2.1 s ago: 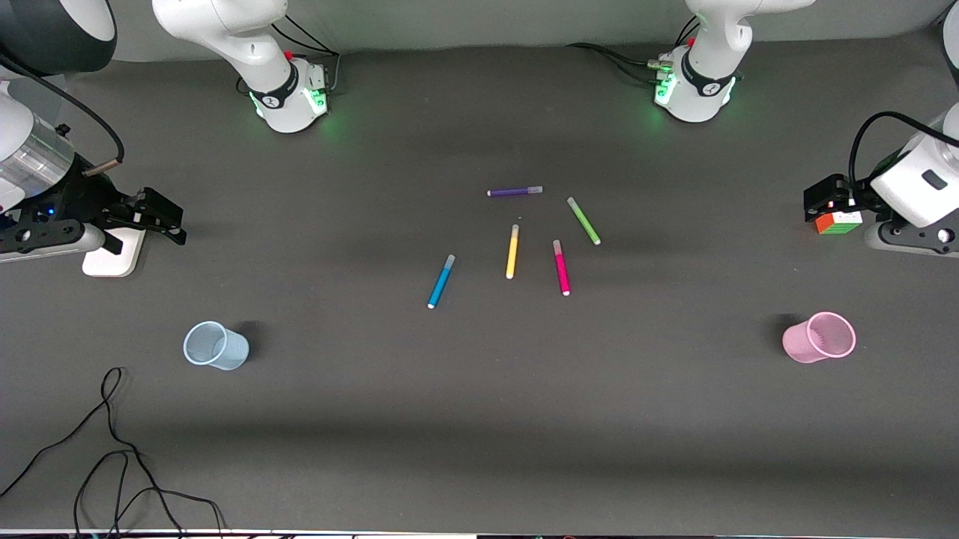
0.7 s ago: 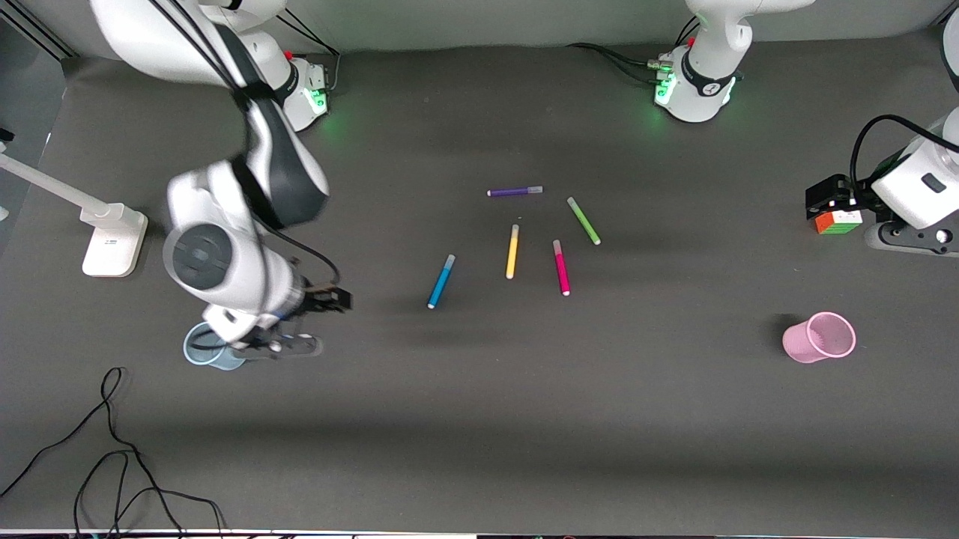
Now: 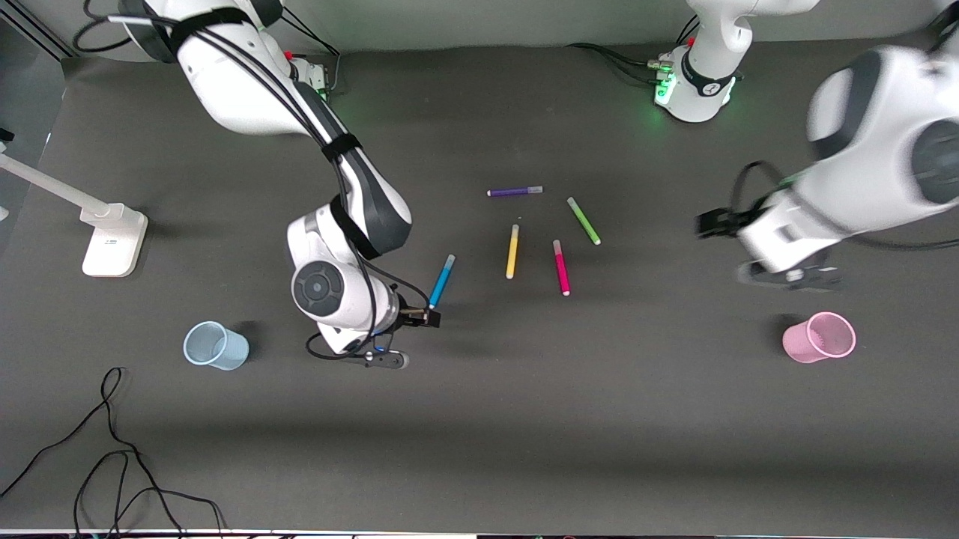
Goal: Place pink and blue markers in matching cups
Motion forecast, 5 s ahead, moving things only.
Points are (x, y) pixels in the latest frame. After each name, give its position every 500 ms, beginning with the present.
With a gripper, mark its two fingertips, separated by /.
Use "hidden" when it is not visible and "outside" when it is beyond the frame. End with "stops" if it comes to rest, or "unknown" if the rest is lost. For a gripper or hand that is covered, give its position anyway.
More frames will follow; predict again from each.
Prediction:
blue marker: (441, 281) (441, 281) (441, 281) (442, 281) (436, 282) (372, 299) (279, 328) (225, 344) (190, 354) (203, 351) (214, 349)
pink marker: (562, 268) (562, 268) (562, 268) (562, 268) (562, 268) (563, 269) (608, 269) (711, 268) (792, 277) (818, 306) (835, 330)
robot's left gripper: (703, 234)/(757, 239) (603, 272)/(649, 275) (560, 273)/(599, 273) (547, 272)/(580, 271) (552, 273)/(577, 273) (558, 274)/(566, 274) (572, 277)/(580, 277) (679, 265)/(688, 265) (804, 286)/(814, 289) (830, 313)/(840, 319) (827, 332)/(834, 339)
robot's right gripper: (390, 317)/(431, 322) (424, 309)/(454, 320) (425, 300)/(453, 310) (434, 297)/(445, 301) (435, 294)/(441, 297) (361, 319)/(369, 321) (225, 352)/(234, 352) (169, 367)/(179, 366) (183, 374)/(193, 373) (182, 367)/(208, 364) (165, 362)/(217, 356)

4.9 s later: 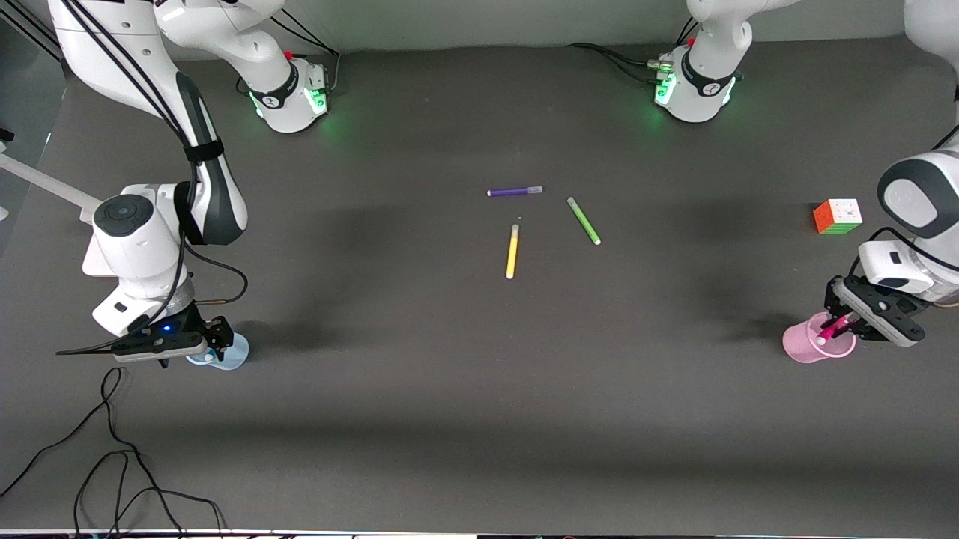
pink marker: (836, 328) (832, 334) (830, 337) (820, 338) stops
robot's left gripper: (825, 327)/(833, 334) (819, 337)/(826, 344) (815, 342)/(822, 349) (811, 335)/(833, 362) (812, 327)/(847, 368) (825, 299)/(864, 338) (820, 235)/(867, 259) (781, 200)/(835, 207) (777, 182)/(836, 186) (783, 198)/(845, 201) (792, 208)/(855, 210)
robot's right gripper: (167, 365)/(217, 359) (164, 344)/(218, 337) (140, 286)/(198, 277) (108, 235)/(167, 226) (113, 215)/(173, 205) (116, 214)/(176, 203) (115, 217)/(175, 206) (115, 218)/(176, 207) (118, 220)/(178, 209) (123, 230)/(182, 219) (123, 230)/(182, 219)

